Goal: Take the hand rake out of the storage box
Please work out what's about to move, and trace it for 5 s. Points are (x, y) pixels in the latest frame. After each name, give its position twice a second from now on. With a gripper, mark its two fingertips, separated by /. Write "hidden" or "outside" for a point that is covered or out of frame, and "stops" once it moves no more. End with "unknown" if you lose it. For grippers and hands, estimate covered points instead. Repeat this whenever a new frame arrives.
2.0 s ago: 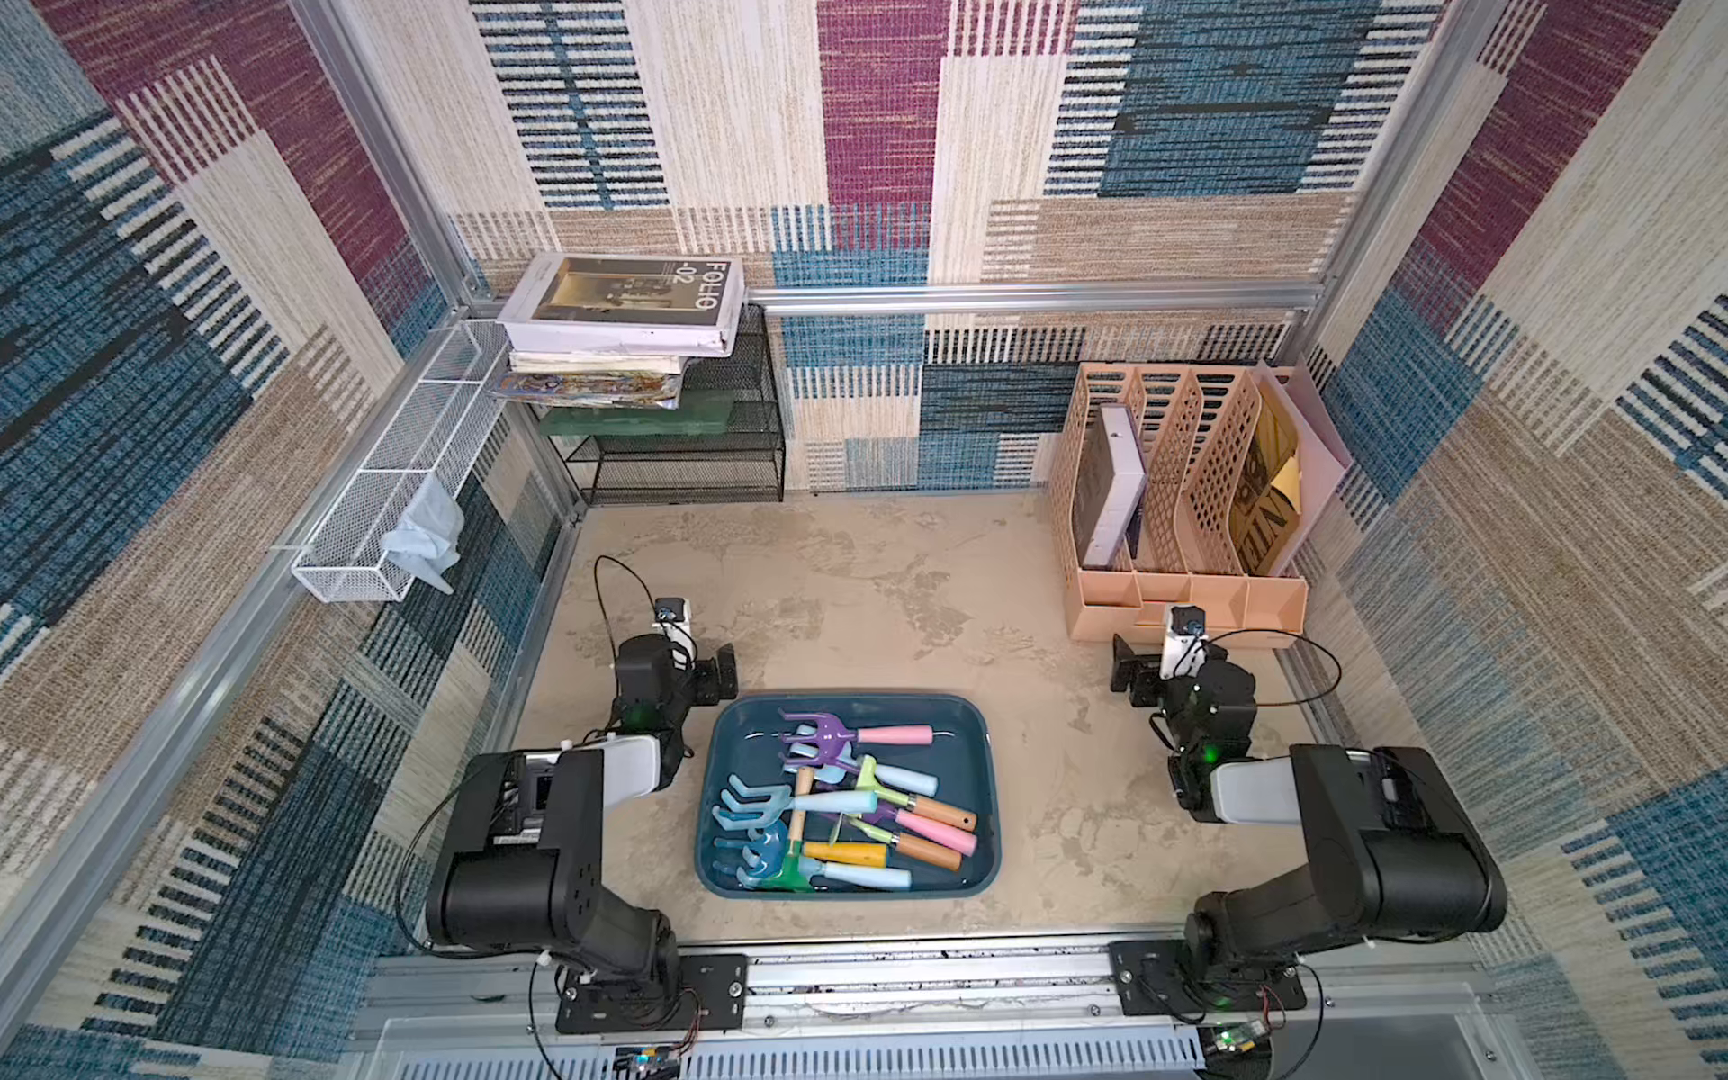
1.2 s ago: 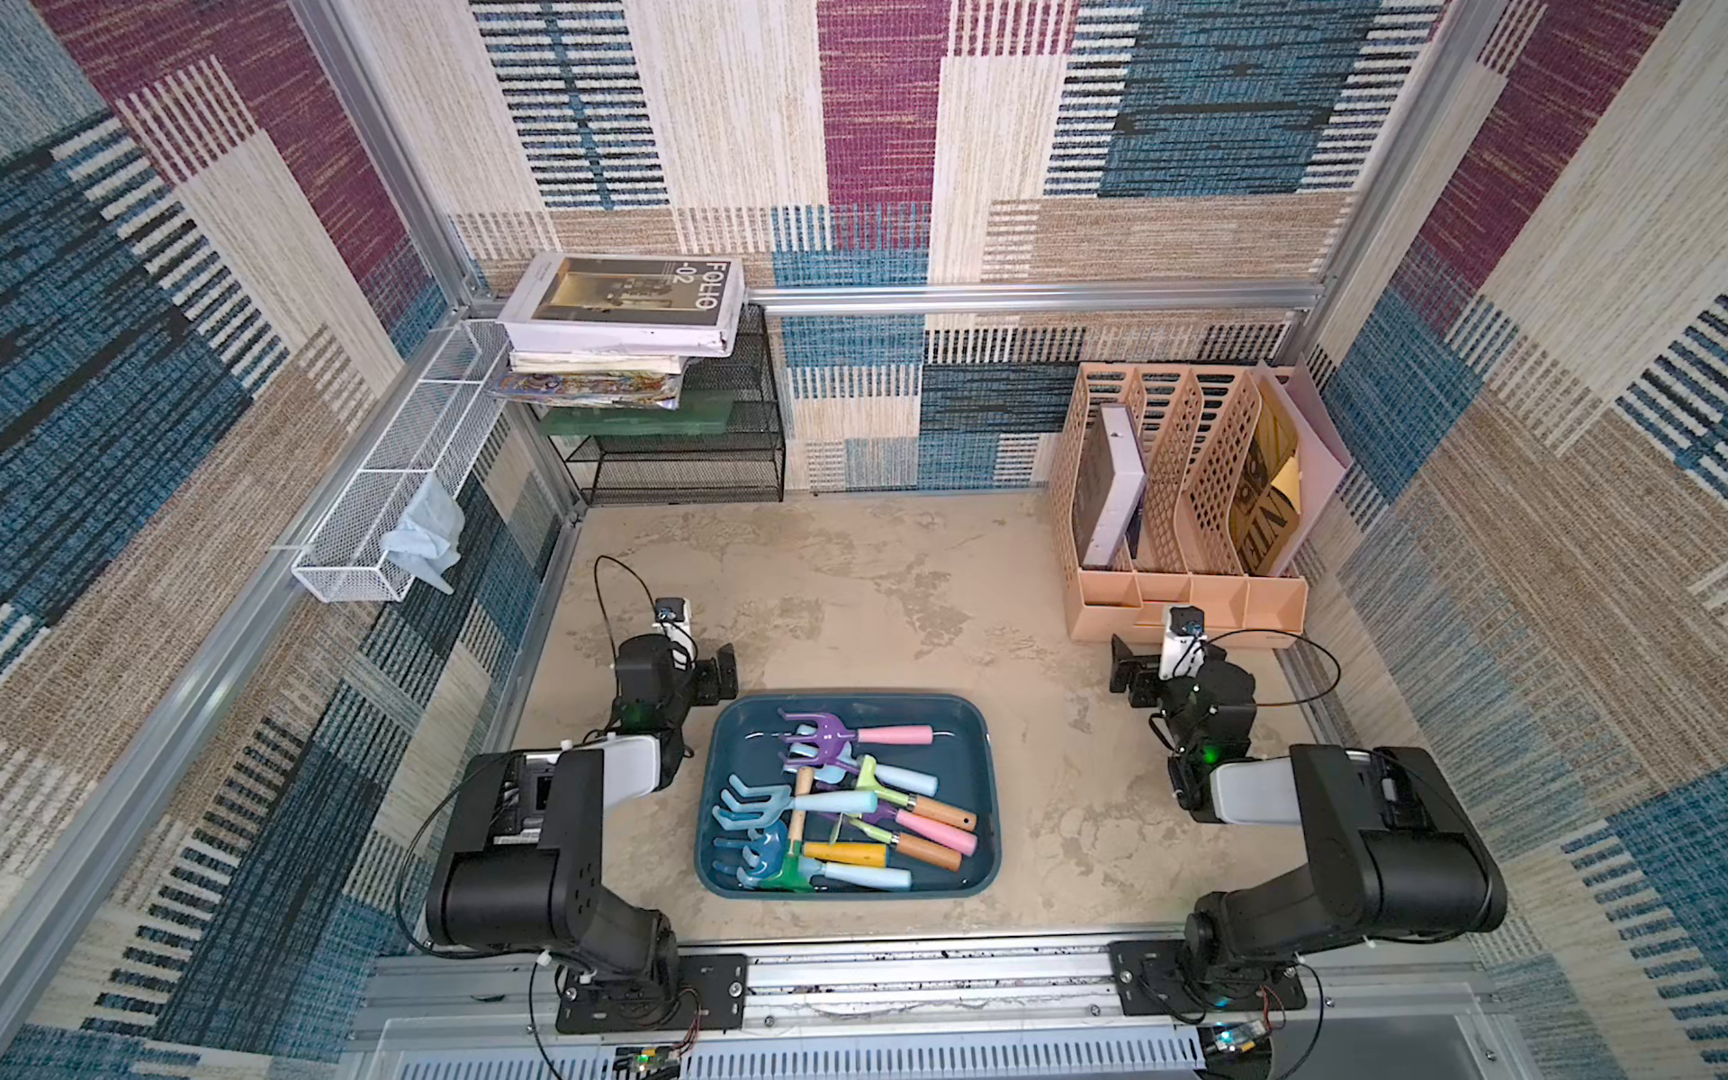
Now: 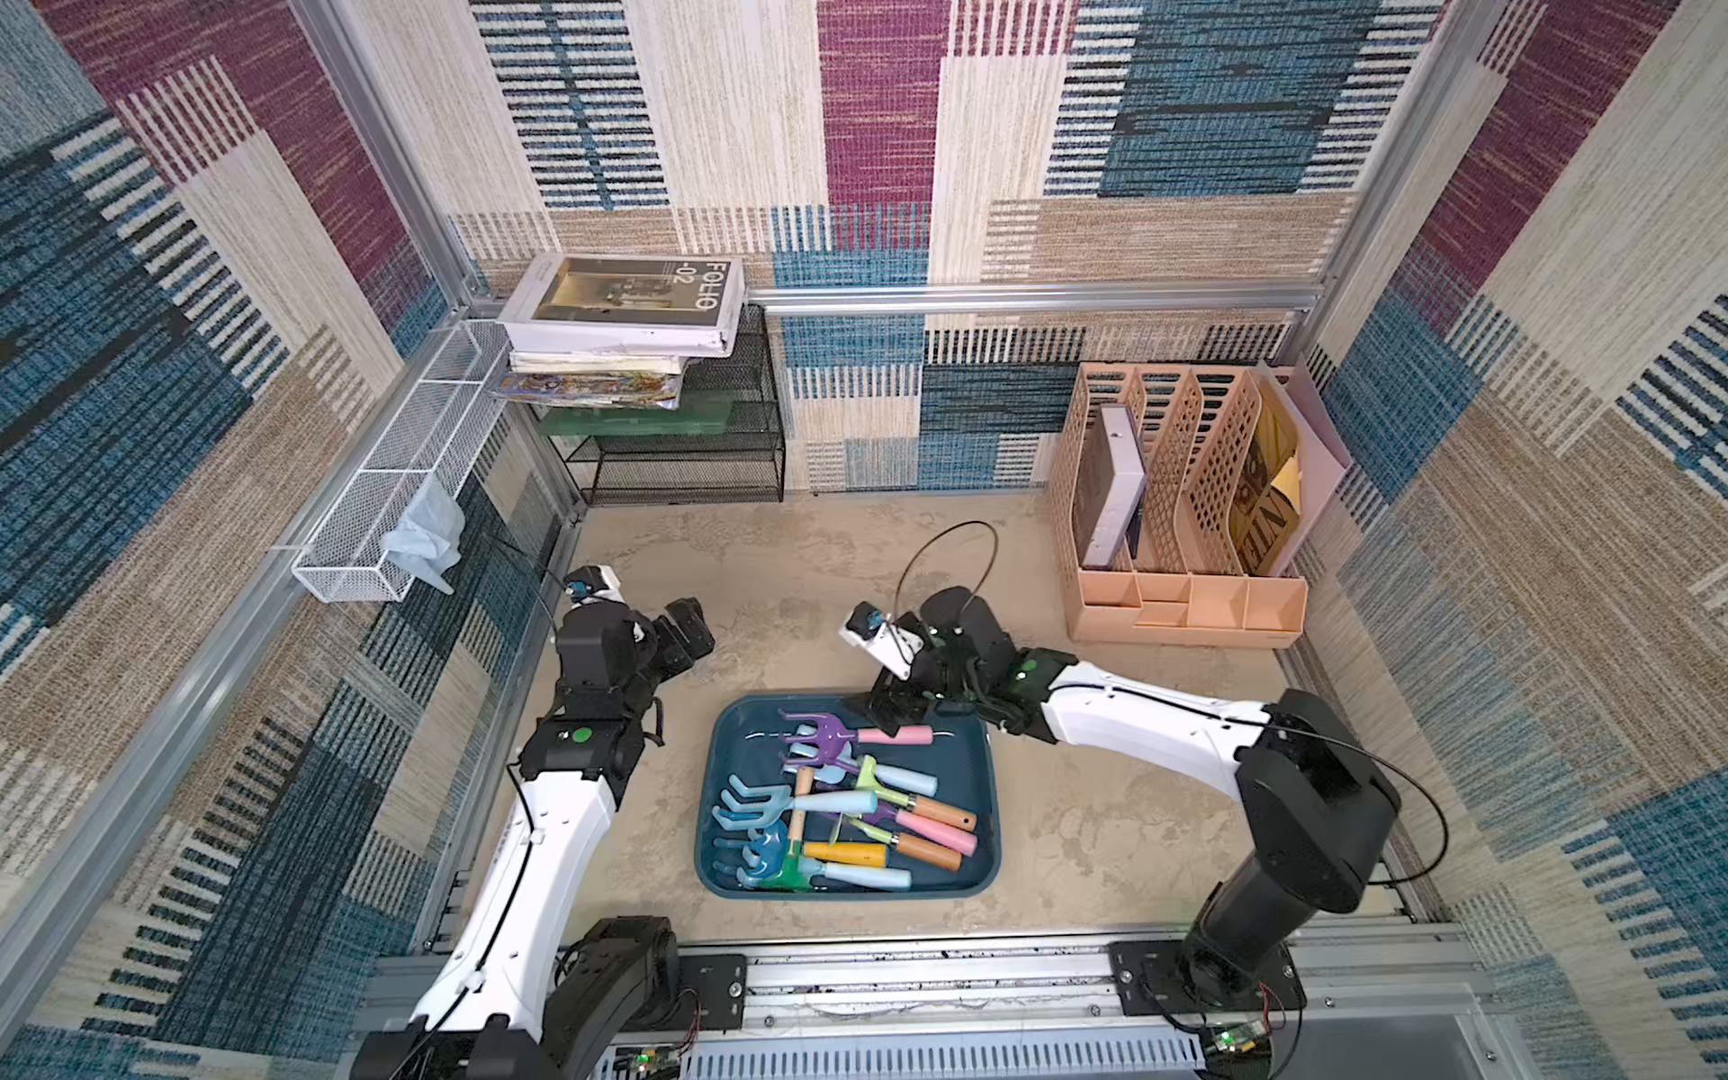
teal storage box: (848, 794) (848, 794) (859, 713) (915, 610) (950, 580) (961, 572) stops
lime rake with wooden handle: (899, 840) (899, 840) (869, 775) (891, 656) (918, 618) (929, 610) stops
light blue hand rake: (796, 802) (796, 802) (813, 686) (883, 572) (932, 543) (942, 537) (942, 537) (953, 532) (953, 532) hidden hidden
dark green rake with wooden handle: (791, 832) (791, 832) (802, 710) (875, 589) (915, 556) (926, 548) stops
blue rake with yellow handle: (813, 853) (813, 853) (802, 729) (861, 602) (907, 564) (918, 556) stops
light blue hand fork: (821, 867) (821, 867) (802, 748) (851, 618) (891, 578) (902, 572) stops
purple rake with pink handle: (859, 734) (859, 734) (899, 672) (959, 607) (999, 594) (1007, 586) stops
purple fork with pink handle: (907, 818) (907, 818) (886, 759) (907, 653) (934, 616) (945, 607) stops
lime rake with wooden handle: (915, 796) (915, 796) (902, 745) (923, 648) (948, 621) (959, 613) stops
light blue hand rake: (861, 772) (861, 772) (883, 705) (934, 618) (972, 597) (983, 589) stops
robot's left gripper: (631, 638)/(696, 604) (654, 647)/(717, 619) (666, 641)/(728, 617) (674, 640)/(736, 619) (694, 638)/(755, 621) (725, 635)/(787, 623) (728, 635)/(791, 625) (729, 632)/(793, 621) (849, 574)/(909, 576) (947, 558)/(986, 571) (940, 563)/(973, 577)
robot's right gripper: (842, 704)/(872, 643) (849, 713)/(859, 686) (910, 651)/(915, 646) (980, 588)/(986, 586) (1019, 577)/(1026, 576) (1015, 567)/(1056, 559) (1029, 577)/(1056, 573) (1042, 576)/(1051, 575) (1025, 576)/(1090, 570) (1046, 583)/(1112, 584) (1047, 587)/(1111, 589)

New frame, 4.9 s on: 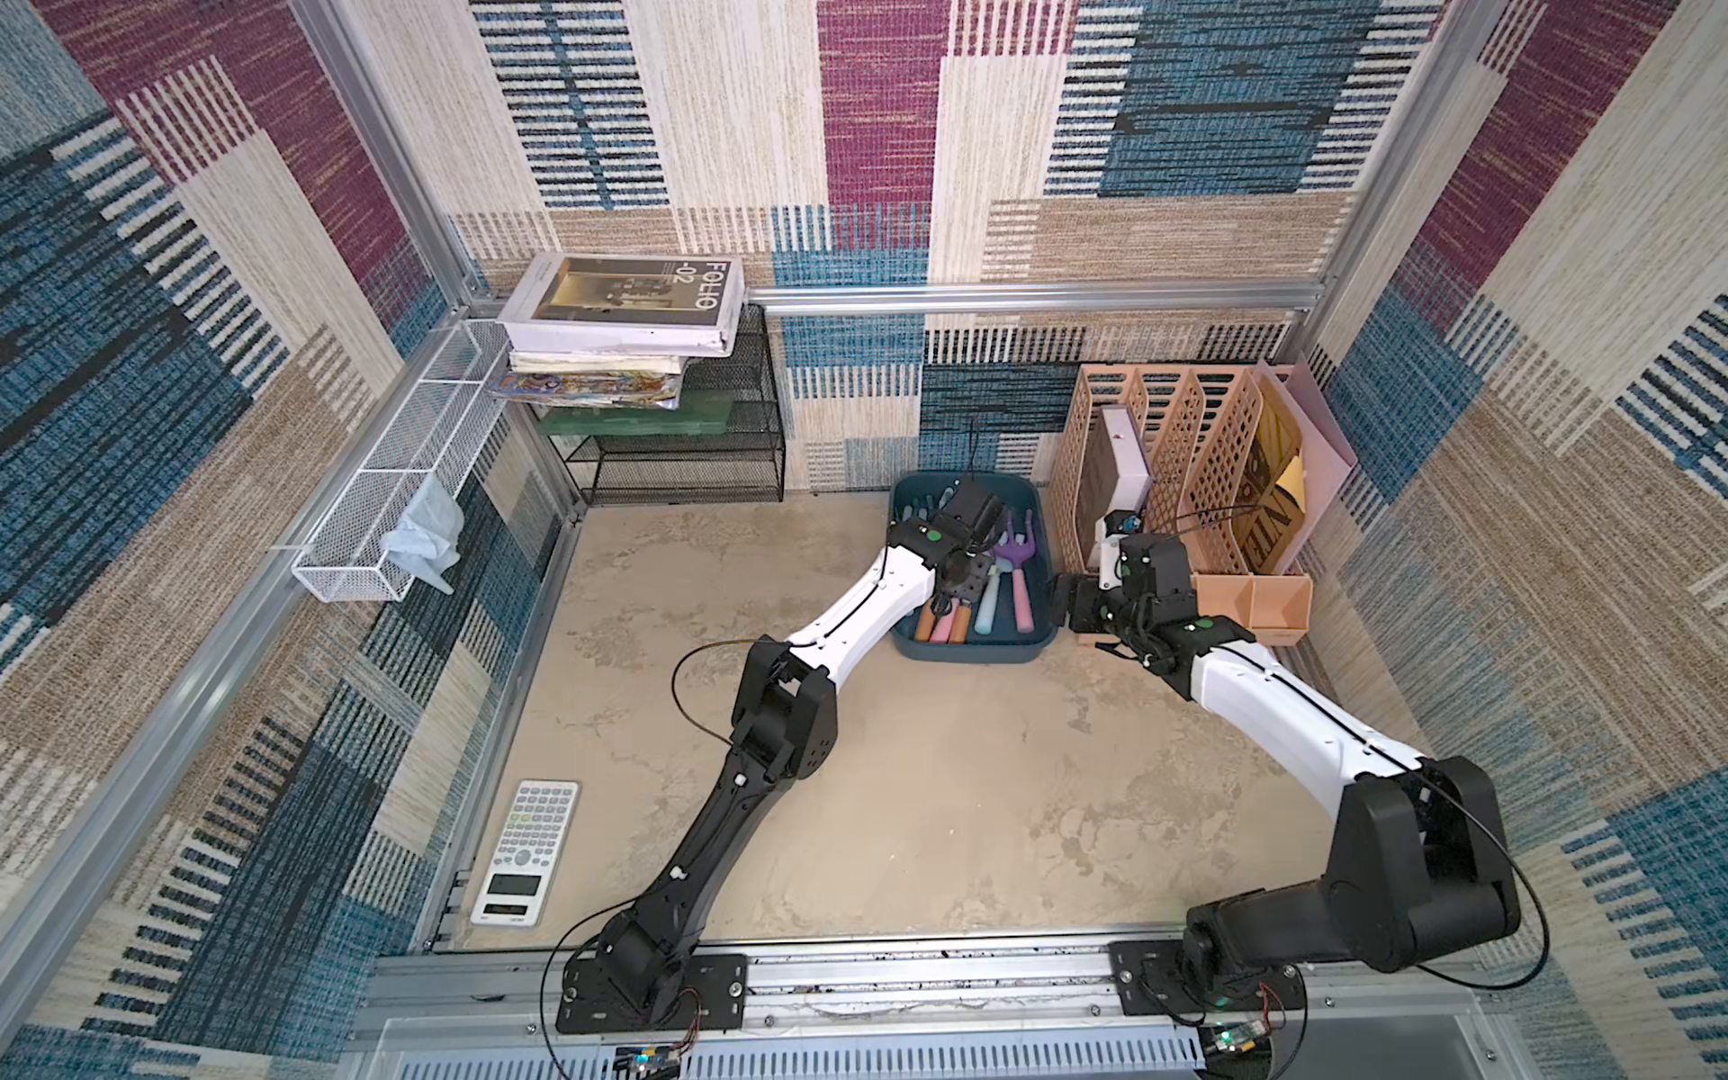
lime rake with wooden handle: (934, 599) (934, 599) (936, 599) (940, 597) (935, 598) (930, 599) (927, 599) (927, 599) (930, 597) (897, 586) (740, 607)
robot's left gripper: (941, 564)/(974, 577) (942, 548)/(978, 566) (949, 545)/(964, 552) (952, 541)/(967, 548) (934, 567)/(962, 575) (924, 566)/(960, 575) (913, 597)/(947, 607) (920, 615)/(945, 621) (925, 614)/(935, 616) (899, 575)/(914, 579) (693, 618)/(708, 621)
robot's right gripper: (1047, 587)/(1111, 589) (1044, 591)/(1106, 593) (1039, 597)/(1100, 599) (1035, 598)/(1096, 600) (1032, 600)/(1091, 602) (1028, 602)/(1086, 604) stops

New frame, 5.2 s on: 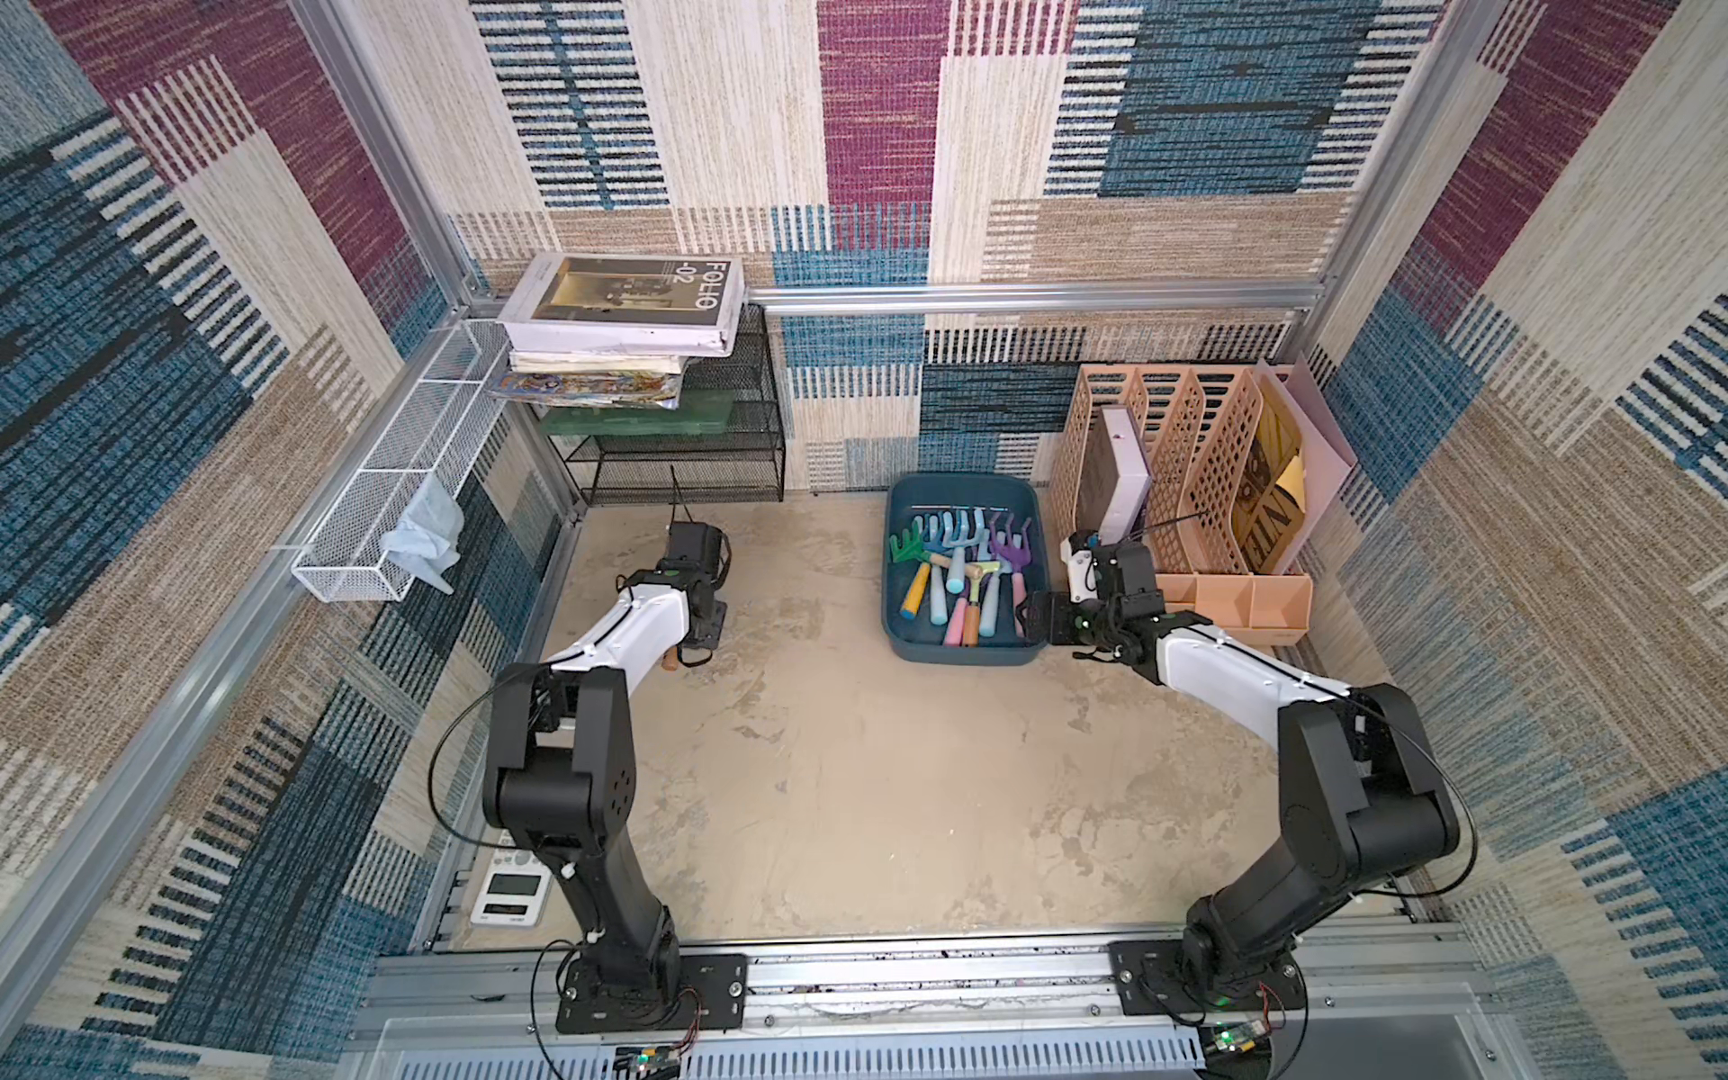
light blue hand rake: (961, 551) (961, 551) (961, 551) (961, 551) (961, 551) (961, 551) (961, 551) hidden hidden hidden (767, 589)
robot's left gripper: (671, 626)/(685, 629) (653, 635)/(667, 638) (653, 637)/(683, 643) (651, 643)/(667, 644) (640, 641)/(665, 641) (714, 575)/(769, 580) (932, 568)/(984, 584) (945, 580)/(977, 589) (950, 582)/(967, 587) (930, 587)/(947, 593) (788, 618)/(807, 621)

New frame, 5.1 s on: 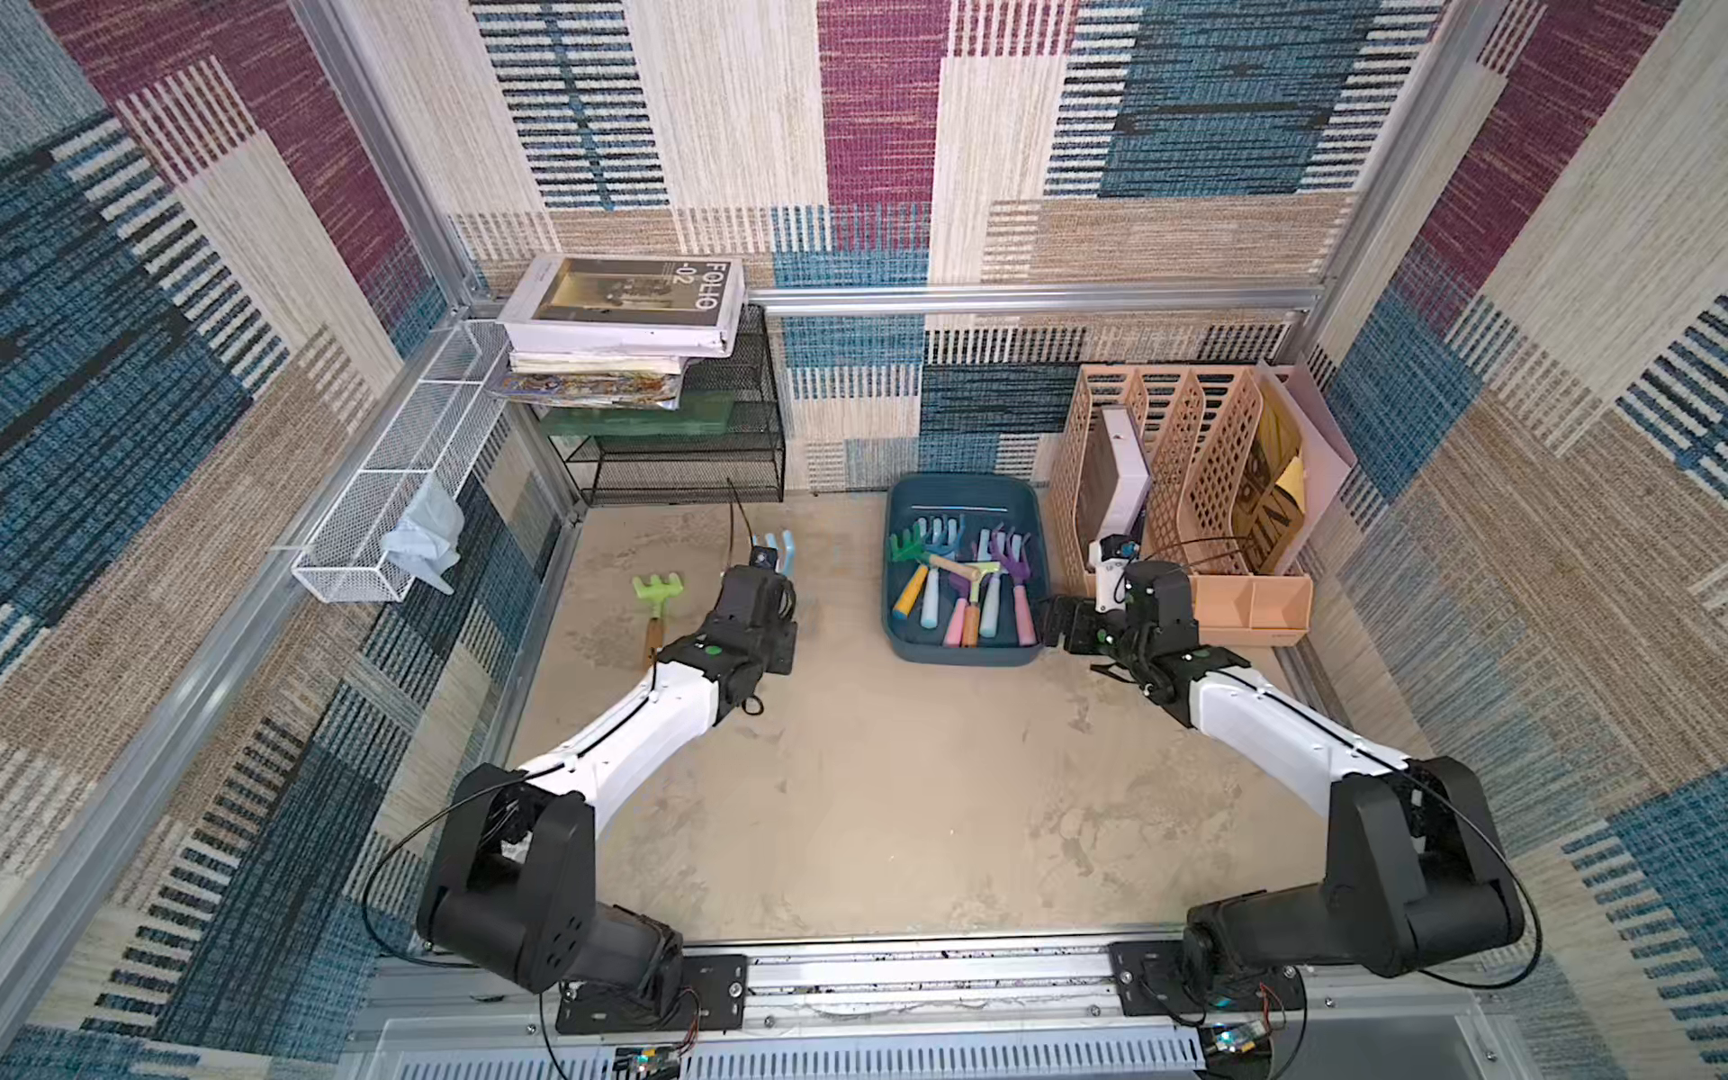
light blue hand rake: (767, 589) (723, 610) (721, 619) (720, 621) (712, 621) stops
dark green rake with wooden handle: (932, 556) (932, 556) (932, 556) (932, 556) (932, 556) (932, 556) (932, 556) (932, 556) (932, 556) (932, 553) (885, 561)
robot's left gripper: (753, 626)/(771, 629) (712, 642)/(730, 643) (701, 660)/(721, 662) (706, 643)/(737, 645) (701, 656)/(717, 656) (692, 636)/(727, 634) (818, 567)/(863, 568) (706, 628)/(777, 620) (678, 648)/(751, 638) (673, 649)/(746, 638) (660, 653)/(734, 639)
robot's right gripper: (1034, 605)/(1092, 609) (1033, 607)/(1091, 611) (1032, 610)/(1090, 614) (1032, 609)/(1090, 612) (1032, 609)/(1090, 612) (1032, 610)/(1090, 613) (1032, 610)/(1089, 613) (921, 599)/(969, 573) (916, 576)/(952, 552) (934, 576)/(946, 569) (911, 570)/(926, 565)

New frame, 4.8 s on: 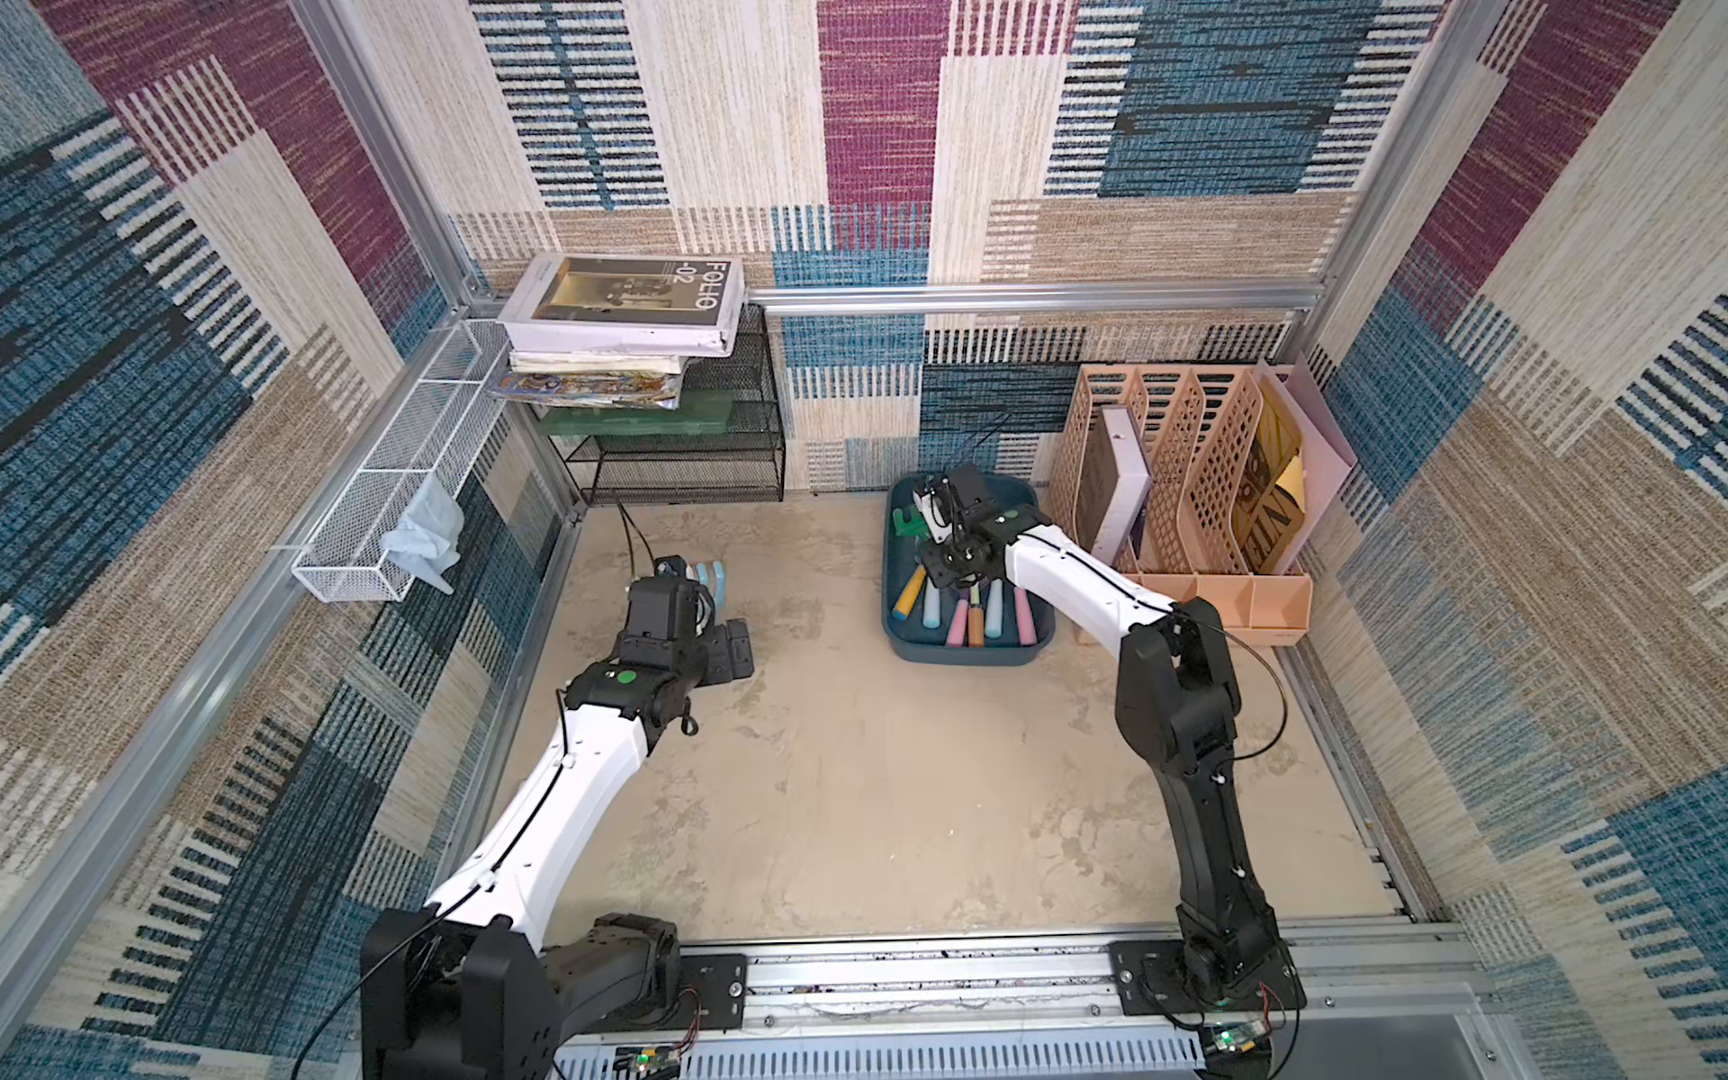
dark green rake with wooden handle: (932, 545) (815, 583) (788, 602) (788, 605) (788, 605) hidden hidden hidden (743, 610) stops
robot's left gripper: (667, 649)/(740, 637) (652, 655)/(727, 639) (654, 656)/(729, 640) (665, 649)/(737, 633) (759, 621)/(815, 607) (795, 640)/(829, 635) (778, 637)/(792, 635) (754, 640)/(767, 638) (733, 646)/(756, 643) (801, 591)/(848, 590) (911, 579)/(942, 587)
robot's right gripper: (934, 561)/(947, 554) (818, 604)/(833, 599) (793, 625)/(806, 621) (772, 632)/(829, 616) (886, 606)/(948, 595) (996, 600)/(1060, 602) (991, 606)/(1054, 608) (993, 607)/(1055, 609) (991, 606)/(1053, 608) (1000, 604)/(1062, 606) (1021, 606)/(1084, 612)

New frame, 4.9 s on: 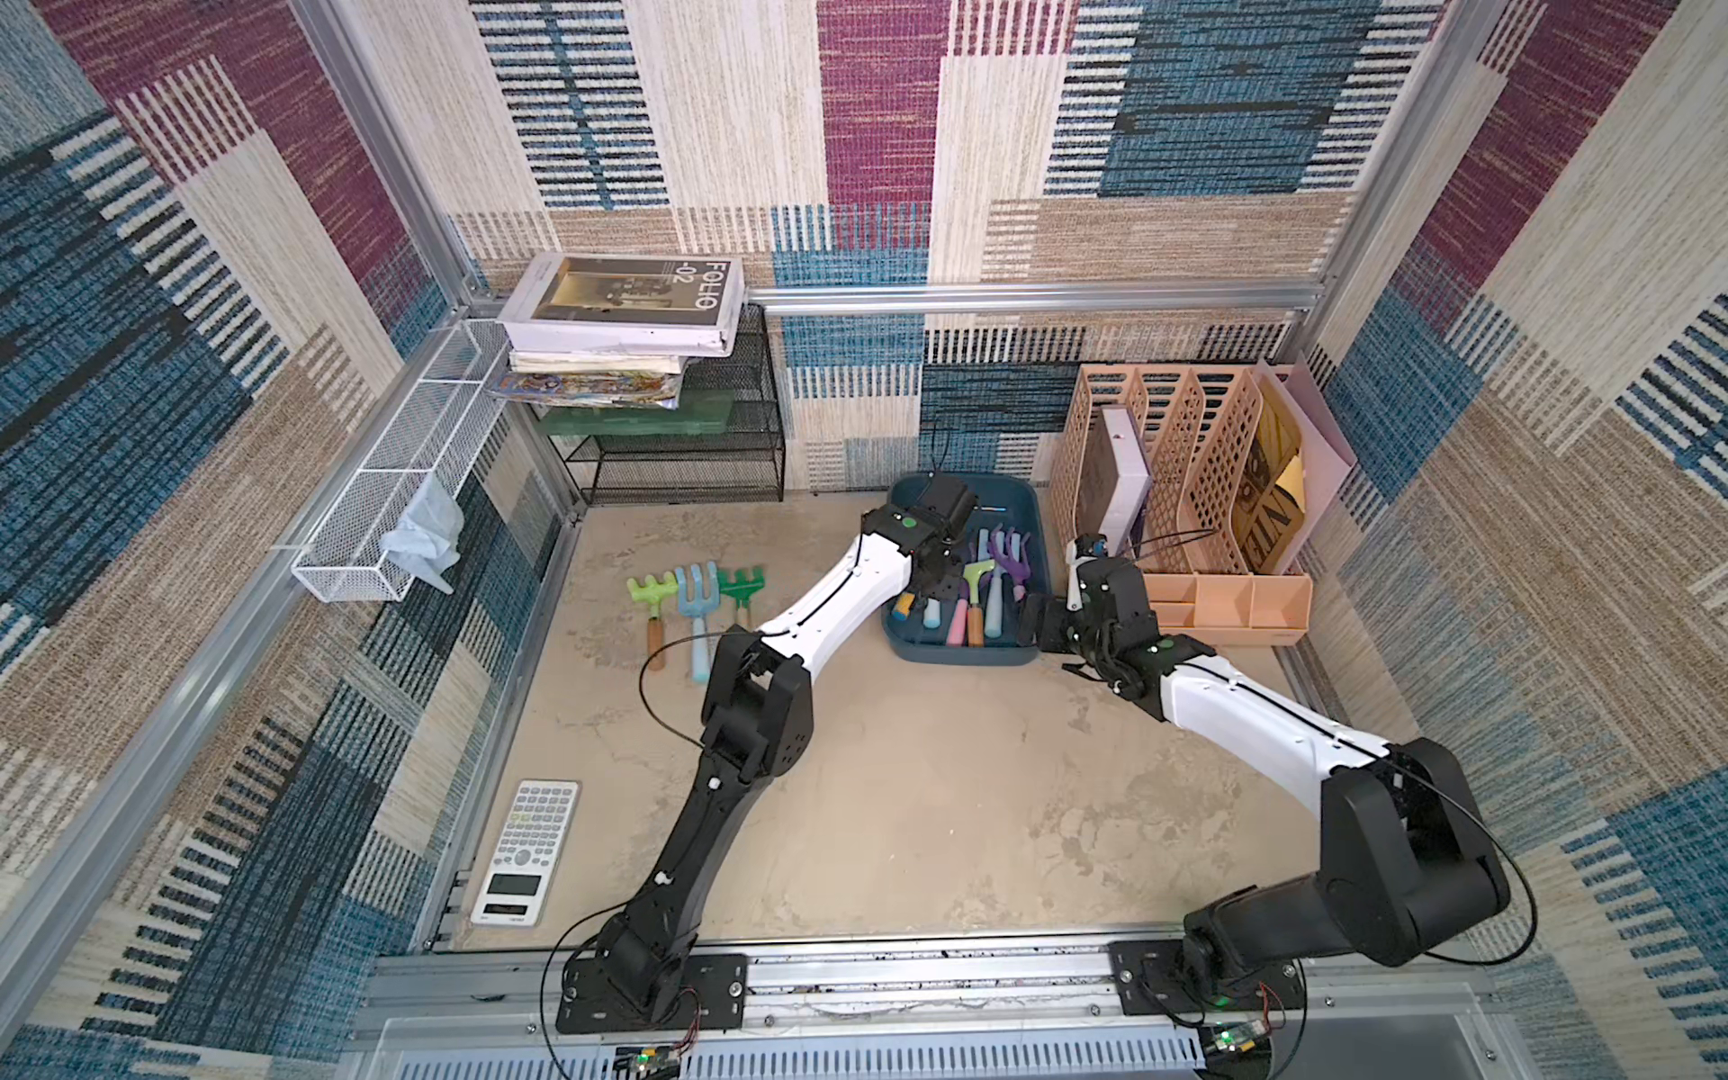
blue rake with yellow handle: (921, 570) (921, 570) (921, 566) (885, 555) (805, 597) (795, 611) stops
robot's left gripper: (916, 577)/(946, 584) (905, 580)/(930, 588) (912, 589)/(924, 592) (900, 558)/(914, 563) (795, 622)/(810, 623) (788, 635)/(803, 636) (782, 640)/(801, 641) (783, 640)/(797, 640) (794, 604)/(828, 605) (949, 592)/(976, 599) (960, 619)/(990, 625)

